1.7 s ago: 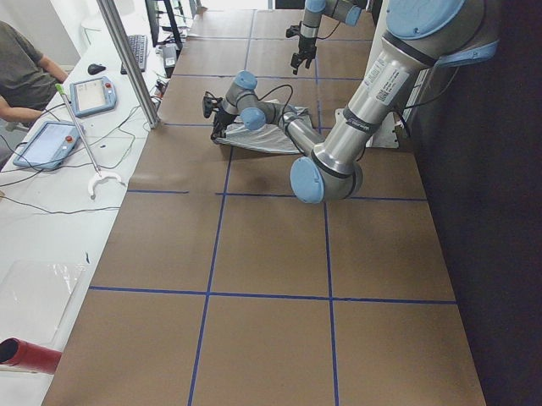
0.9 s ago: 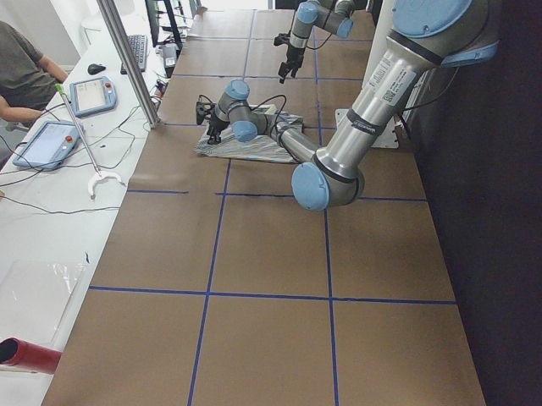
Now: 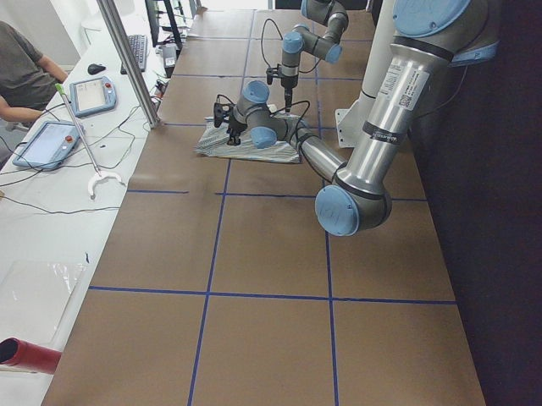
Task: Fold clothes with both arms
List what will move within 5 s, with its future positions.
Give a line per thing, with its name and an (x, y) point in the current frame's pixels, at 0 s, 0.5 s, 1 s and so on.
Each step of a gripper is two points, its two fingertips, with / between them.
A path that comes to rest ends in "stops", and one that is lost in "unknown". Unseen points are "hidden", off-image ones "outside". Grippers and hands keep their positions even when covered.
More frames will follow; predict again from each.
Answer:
robot's right gripper: (288, 113)/(288, 101) (291, 124)/(290, 112) (296, 125)/(294, 112) (299, 119)/(297, 106) (304, 103)/(301, 90) (301, 104)/(297, 91) (291, 117)/(289, 107) (291, 121)/(290, 114) (292, 120)/(292, 117) (292, 116)/(292, 116) (295, 110)/(295, 110)

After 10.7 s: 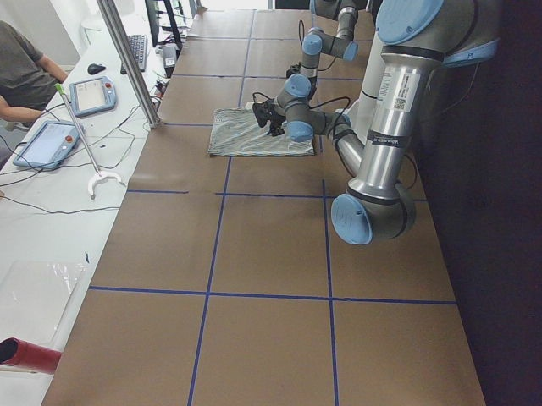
robot's left gripper: (266, 135)/(262, 123) (298, 147)/(293, 137) (310, 154)/(305, 145) (312, 155)/(309, 150) (314, 155)/(311, 150) (313, 152)/(313, 151) (314, 141)/(314, 141) (322, 122)/(322, 122) (294, 112)/(294, 112) (263, 119)/(263, 119) (226, 139)/(226, 138)
robot's right gripper: (305, 111)/(306, 110) (307, 110)/(307, 110) (307, 110)/(308, 110) (307, 110)/(308, 110) (307, 110)/(308, 110) (307, 110)/(308, 110) (308, 107)/(309, 107) (313, 88)/(314, 87) (286, 82)/(287, 82) (256, 91)/(257, 90) (227, 105)/(230, 104)

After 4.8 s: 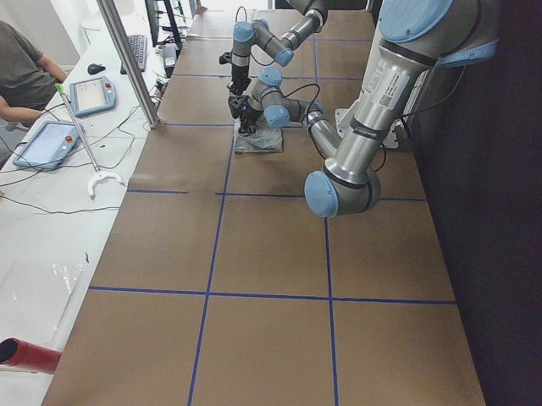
robot's left gripper: (240, 133)/(240, 133) (214, 141)/(213, 133) (223, 143)/(223, 134) (222, 166)/(224, 157) (201, 218)/(206, 207) (183, 259)/(189, 245) (191, 278)/(198, 258) (222, 296)/(229, 264) (238, 288)/(244, 258) (245, 274)/(250, 244) (254, 275)/(256, 246)
robot's right gripper: (238, 102)/(240, 101) (212, 98)/(222, 94) (217, 82)/(228, 77) (225, 52)/(234, 48) (242, 26)/(245, 20) (254, 16)/(254, 8) (258, 14)/(258, 7) (259, 13)/(259, 6) (265, 14)/(263, 6) stops

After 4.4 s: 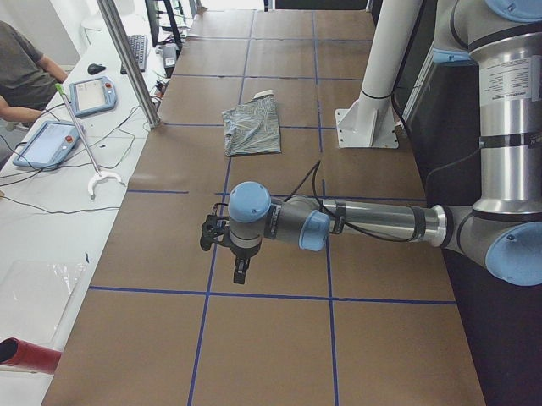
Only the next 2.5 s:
robot's left gripper: (241, 277)/(247, 248) (253, 275)/(256, 245) (260, 282)/(261, 253) (250, 290)/(258, 261) (250, 290)/(259, 261) (255, 284)/(264, 256)

